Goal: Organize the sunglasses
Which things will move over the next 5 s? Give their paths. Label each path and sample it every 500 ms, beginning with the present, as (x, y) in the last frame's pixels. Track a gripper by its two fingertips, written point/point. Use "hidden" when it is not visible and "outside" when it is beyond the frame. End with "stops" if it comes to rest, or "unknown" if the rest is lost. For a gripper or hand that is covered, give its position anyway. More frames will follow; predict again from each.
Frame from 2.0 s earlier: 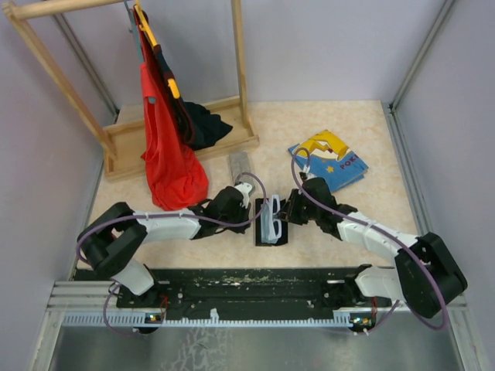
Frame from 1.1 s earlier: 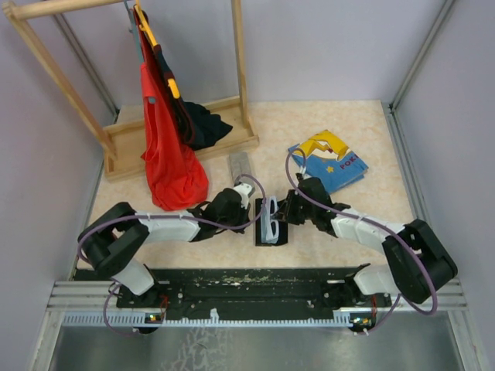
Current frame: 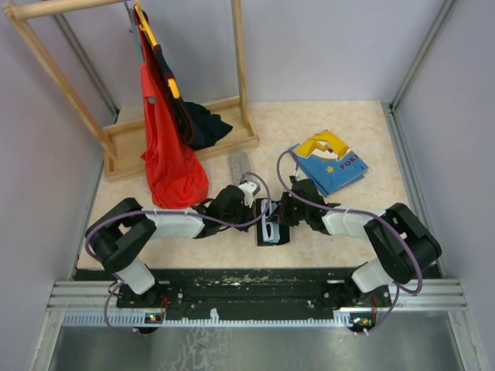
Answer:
white sunglasses: (268, 220) (268, 220) (270, 220) (273, 220) (277, 221) (279, 221) (280, 221) (282, 221) (284, 222) stops
black folding glasses case: (273, 222) (273, 222) (275, 222) (277, 223) (278, 223) (278, 223) (279, 223) (281, 223) (283, 223) stops
light blue cleaning cloth: (271, 223) (271, 223) (273, 223) (275, 223) (275, 222) (275, 222) (276, 222) (278, 222) (280, 223) stops
robot's left gripper: (256, 222)/(256, 222) (256, 222)/(256, 222) (255, 221)/(255, 221) (255, 221)/(255, 221) (255, 221)/(255, 221) (255, 221)/(255, 221) (256, 222)/(256, 222) (262, 225)/(262, 225) (266, 229)/(266, 229) stops
robot's right gripper: (268, 220)/(268, 220) (268, 220)/(268, 220) (271, 219)/(273, 220) (271, 219)/(276, 220) (277, 221)/(282, 222) (279, 220)/(286, 221) (286, 222)/(288, 222) (291, 214)/(293, 214) (294, 217)/(295, 217) (292, 223)/(292, 223) (290, 220)/(291, 220)

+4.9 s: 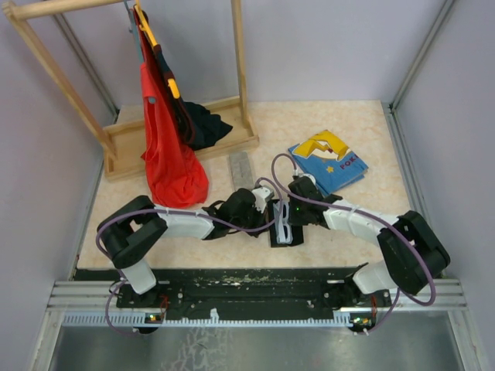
robot's left gripper: (268, 229)/(268, 229) (269, 229)/(269, 229) (269, 229)/(269, 229) (269, 229)/(269, 229) (269, 229)/(269, 229) (269, 228)/(269, 228) (265, 225)/(265, 225) (263, 217)/(263, 217) (265, 216)/(265, 216) stops
robot's right gripper: (290, 220)/(290, 220) (289, 220)/(289, 220) (285, 216)/(285, 216) (282, 217)/(282, 217) (280, 221)/(280, 221) (282, 221)/(282, 221) (295, 202)/(298, 202) (306, 211)/(309, 211) (296, 216)/(300, 217) (291, 215)/(295, 215) (283, 217)/(291, 217)

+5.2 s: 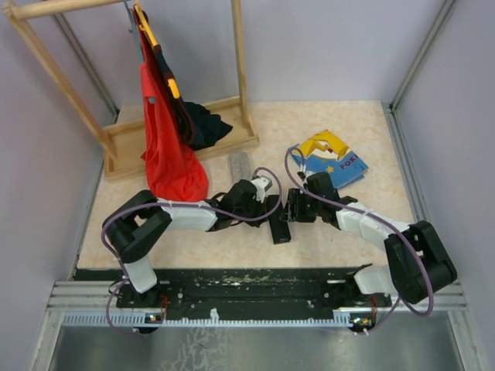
black folding glasses case: (278, 220) (277, 220) (277, 220) (277, 220) (277, 219) (277, 219) (276, 208) (270, 182) (269, 174) stops
robot's left gripper: (267, 220)/(267, 220) (266, 221)/(266, 221) (244, 216)/(244, 216) (227, 212)/(227, 212) (224, 213)/(224, 213) (220, 215)/(220, 215) (218, 218)/(218, 218) (217, 219)/(217, 219) (216, 219)/(216, 219) (210, 219)/(215, 220) (192, 208)/(213, 210)
robot's right gripper: (280, 218)/(290, 218) (276, 219)/(287, 219) (277, 219)/(288, 219) (277, 215)/(296, 214) (266, 222)/(288, 216) (270, 224)/(284, 219) (268, 216)/(281, 211) (264, 186)/(277, 183) (259, 175)/(276, 171) (262, 163)/(283, 158) (296, 161)/(324, 156)

